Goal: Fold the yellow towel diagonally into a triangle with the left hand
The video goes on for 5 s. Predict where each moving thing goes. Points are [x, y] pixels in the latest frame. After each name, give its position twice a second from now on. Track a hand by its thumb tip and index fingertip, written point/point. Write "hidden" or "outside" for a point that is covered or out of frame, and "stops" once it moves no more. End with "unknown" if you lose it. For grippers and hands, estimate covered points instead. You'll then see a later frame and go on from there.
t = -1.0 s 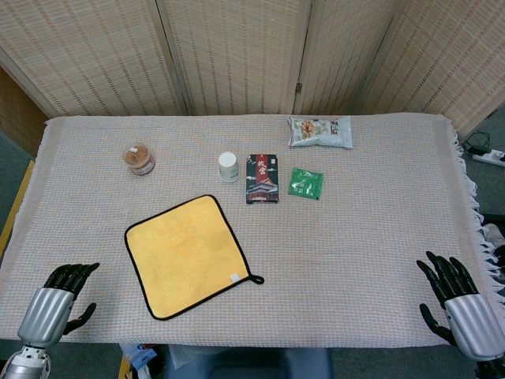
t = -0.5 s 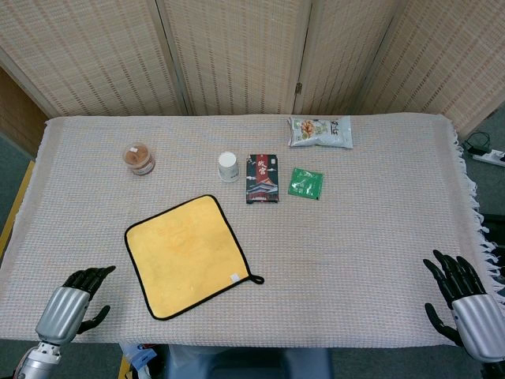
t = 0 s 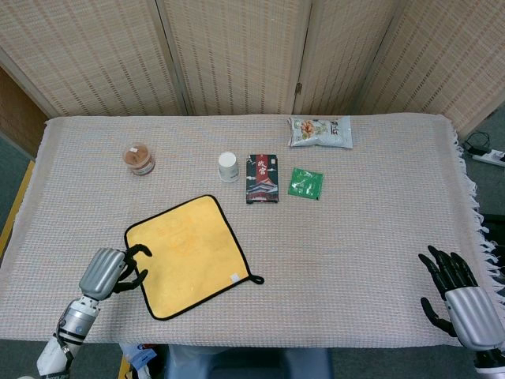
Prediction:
yellow towel with dark backing: [186, 256] [186, 256] [186, 256] [186, 256] [186, 256] [186, 256] [186, 256] [186, 257] [187, 259] [187, 265] [185, 272]
left hand: [146, 271]/[151, 255] [175, 237]/[181, 219] [186, 213]/[191, 199] [194, 205]/[199, 193] [203, 203]/[208, 191] [205, 206]/[211, 193] [205, 206]/[210, 197] [203, 206]/[206, 199] [204, 214]/[207, 207] [193, 240]/[197, 234] [174, 272]/[178, 265]
right hand: [424, 299]/[420, 255] [428, 295]/[425, 251] [435, 289]/[435, 246] [442, 288]/[443, 245] [445, 287]/[446, 245] [446, 288]/[448, 245] [445, 289]/[446, 247] [444, 290]/[445, 247] [440, 292]/[441, 249] [435, 298]/[434, 254] [429, 303]/[426, 259]

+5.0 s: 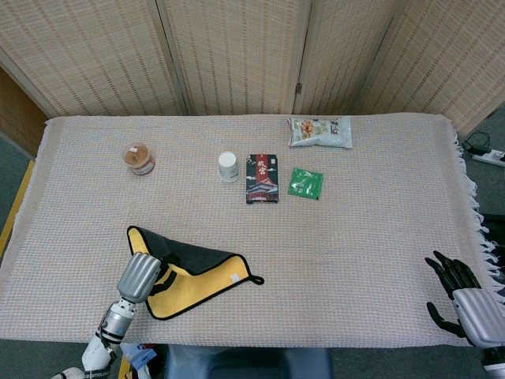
yellow towel with dark backing: [185, 272] [178, 276] [177, 278] stops
left hand: [174, 272]/[178, 265] [175, 298]/[180, 289] [161, 306]/[166, 297] [155, 312]/[163, 290] [136, 300]/[144, 272] [126, 289]/[135, 264] [119, 284]/[128, 260] [121, 282]/[129, 259] [117, 275]/[126, 252] [110, 266]/[119, 239] [111, 285]/[123, 257]
right hand: [429, 303]/[426, 259] [430, 312]/[427, 266] [428, 313]/[425, 268] [424, 314]/[420, 269] [422, 313]/[419, 268] [421, 309]/[417, 265] [422, 307]/[419, 262] [423, 305]/[419, 261] [424, 305]/[421, 261] [421, 306]/[418, 262] [421, 310]/[417, 265]

